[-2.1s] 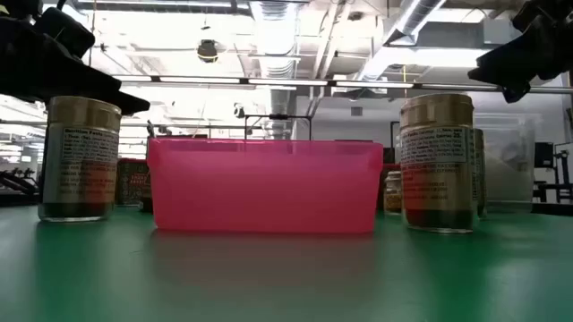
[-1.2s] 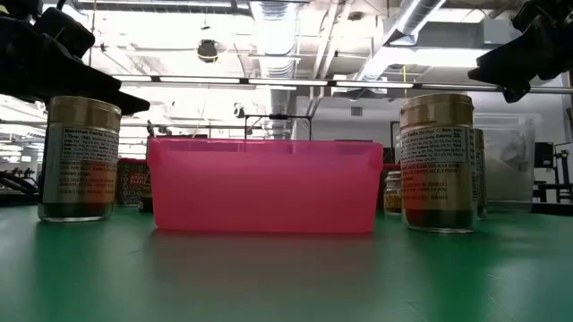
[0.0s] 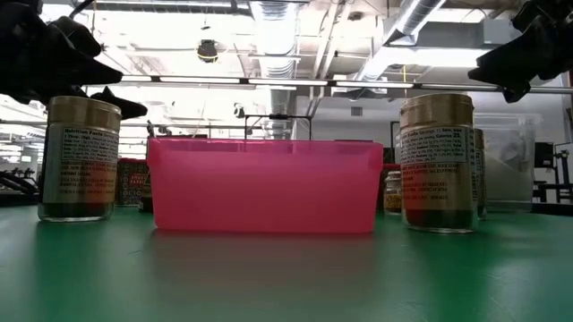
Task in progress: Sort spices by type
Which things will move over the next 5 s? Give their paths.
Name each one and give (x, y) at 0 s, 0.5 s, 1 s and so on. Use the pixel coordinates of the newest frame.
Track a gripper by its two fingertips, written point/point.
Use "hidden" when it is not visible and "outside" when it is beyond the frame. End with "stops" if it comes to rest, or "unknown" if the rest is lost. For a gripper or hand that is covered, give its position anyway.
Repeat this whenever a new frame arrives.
brown spice pouch: (156, 174) (156, 174) (156, 174) (156, 174) (156, 174) (156, 174) (156, 174) (156, 174) (156, 165) (171, 135) (227, 109)
robot's left gripper: (143, 112)/(123, 85) (145, 112)/(127, 83) (154, 56)/(138, 26) (156, 71)/(156, 52) (167, 79)/(171, 59) (168, 84)/(157, 79) (162, 116)/(133, 121) (165, 128)/(144, 133) (152, 133)/(152, 133) (175, 103)/(175, 103) (235, 73)/(235, 73)
robot's right gripper: (476, 62)/(467, 75) (467, 69)/(463, 80) (459, 45)/(456, 61) (455, 38)/(453, 52) (452, 42)/(449, 55) (410, 71)/(407, 79) (391, 74)/(389, 84) (383, 80)/(381, 89) (383, 81)/(381, 89) (382, 82)/(381, 90) (380, 87)/(380, 95)

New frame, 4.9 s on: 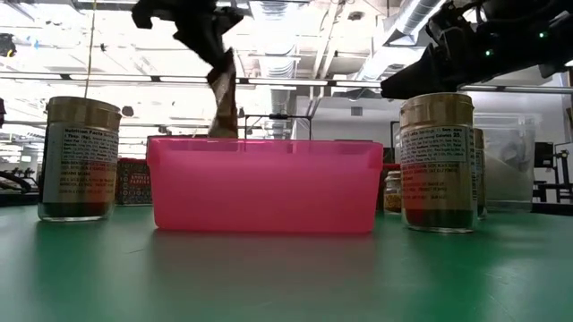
brown spice pouch: (223, 100) (242, 143) (244, 162) (240, 165) stops
robot's left gripper: (225, 73)/(225, 73) (252, 103)/(252, 103) (253, 131)/(252, 131) (244, 133)/(234, 135) (217, 117)/(202, 117) (197, 137)/(187, 134) (197, 152)/(189, 152) (196, 166)/(186, 169) (190, 181)/(179, 184) (189, 186)/(182, 188) (193, 161)/(186, 160)
robot's right gripper: (381, 85)/(381, 93) (376, 95)/(376, 102) stops

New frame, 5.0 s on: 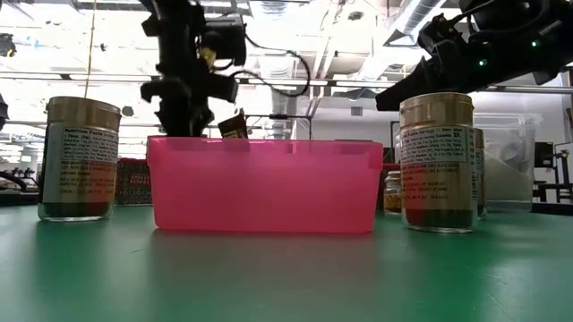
robot's left gripper: (193, 161)/(186, 160) (239, 126)/(235, 126) (262, 160)/(259, 162) (266, 173)/(261, 177) (232, 137)/(218, 138) (216, 149)/(189, 151) (219, 155)/(186, 157) (223, 163)/(188, 165) (217, 173)/(185, 173) (209, 172)/(188, 173) (213, 145)/(195, 146)

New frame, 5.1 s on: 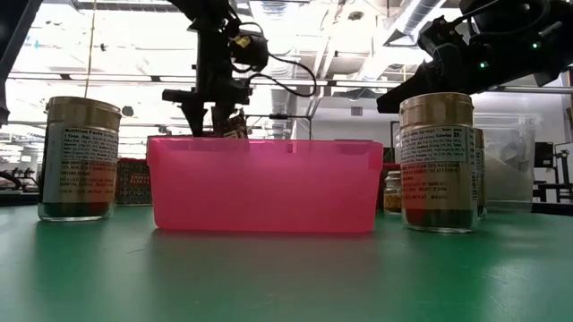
dark red spice tin: (210, 150) (252, 123) (258, 142) hidden hidden hidden hidden hidden hidden hidden hidden
robot's left gripper: (215, 140)/(198, 142) (245, 115)/(236, 115) (255, 132)/(253, 136) (271, 143)/(253, 148) (267, 168)/(248, 170) (267, 171)/(243, 175) (273, 168)/(248, 173) (269, 167)/(245, 172) (248, 139)/(232, 146) (199, 134)/(199, 137) (155, 117)/(163, 120)

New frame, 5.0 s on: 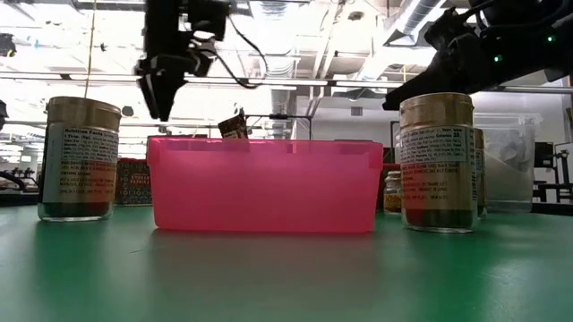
red smoked paprika tin: (135, 182) (135, 182) (135, 182) (136, 182) (167, 149) (232, 100) (264, 101) (267, 133) (269, 152) hidden hidden
robot's left gripper: (155, 117)/(163, 120) (138, 140)/(152, 143) (131, 158)/(141, 166) (138, 169)/(146, 174) (154, 154)/(157, 153) (240, 78)/(245, 79) (284, 97)/(283, 107) (290, 138)/(276, 149) (275, 148)/(257, 155) (273, 156)/(253, 162) (277, 154)/(255, 162)
robot's right gripper: (387, 97)/(383, 105) (382, 80)/(375, 87) (376, 83)/(371, 90) (383, 77)/(373, 88) (388, 75)/(376, 89) (374, 85)/(365, 101) (374, 83)/(365, 100) (381, 91)/(370, 107) stops

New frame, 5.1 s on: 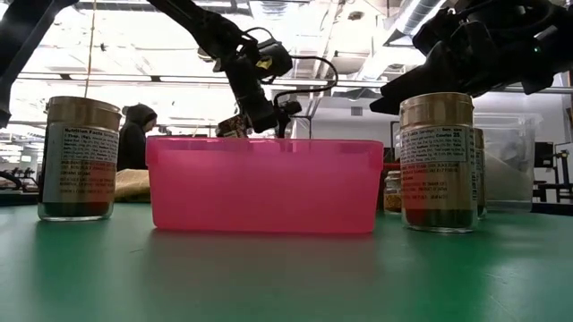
glass spice jar with gold lid: (80, 159) (80, 159) (80, 159) (80, 159) (80, 159) (80, 159) (80, 159) (80, 159) (75, 159) (70, 158) (107, 110)
robot's left gripper: (281, 151)/(259, 160) (310, 126)/(297, 143) (303, 150)/(286, 165) (300, 136)/(284, 151) (269, 111)/(260, 118) (202, 89)/(194, 71) (157, 99)/(146, 85) (139, 113)/(122, 106) (97, 137)/(67, 136) (79, 145)/(46, 145) (123, 97)/(103, 80)
robot's right gripper: (382, 90)/(370, 106) (382, 88)/(370, 104) (381, 87)/(369, 103) (379, 88)/(369, 104) (389, 80)/(379, 96) (388, 69)/(380, 82) (380, 65)/(376, 74) stops

